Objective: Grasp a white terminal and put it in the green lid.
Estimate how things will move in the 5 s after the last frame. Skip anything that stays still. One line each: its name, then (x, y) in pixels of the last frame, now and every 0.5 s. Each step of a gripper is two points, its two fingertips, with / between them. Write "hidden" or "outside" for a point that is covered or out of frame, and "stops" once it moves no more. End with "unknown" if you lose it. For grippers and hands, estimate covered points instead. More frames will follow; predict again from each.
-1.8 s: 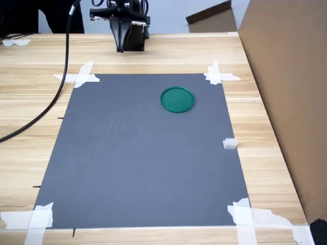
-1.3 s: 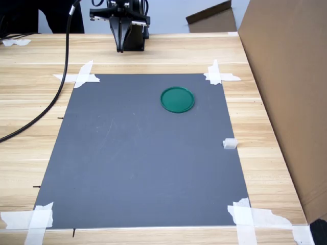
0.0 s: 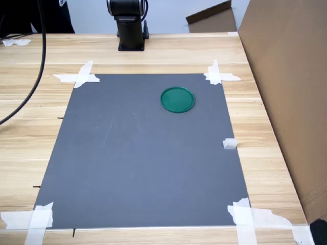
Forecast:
gripper: outside outside outside (159, 10)/(159, 10) (167, 39)/(167, 39) (217, 40)/(217, 40) (230, 78)/(230, 78) (244, 82)/(243, 85) (238, 90)/(240, 114) (242, 103)/(248, 127) (226, 113)/(229, 136)

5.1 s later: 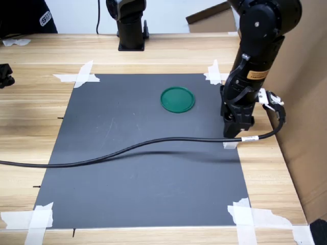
gripper: (226, 114)/(229, 136) (246, 112)/(252, 134) (232, 119)/(235, 143) (235, 125)/(239, 148) (231, 131)/(236, 153) (230, 132)/(233, 154) (230, 142)/(231, 150) (233, 131)/(232, 135) (212, 97)/(210, 100) (187, 88)/(185, 91) (178, 94)/(176, 96)

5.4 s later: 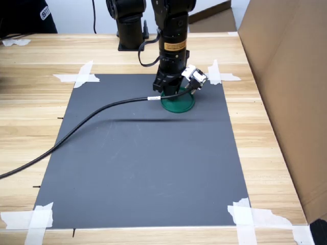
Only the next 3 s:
gripper: (174, 92)/(170, 97) (185, 85)/(173, 100) (192, 79)/(191, 80) (182, 36)/(182, 36) outside (116, 20)/(116, 20) (114, 36)/(114, 36)

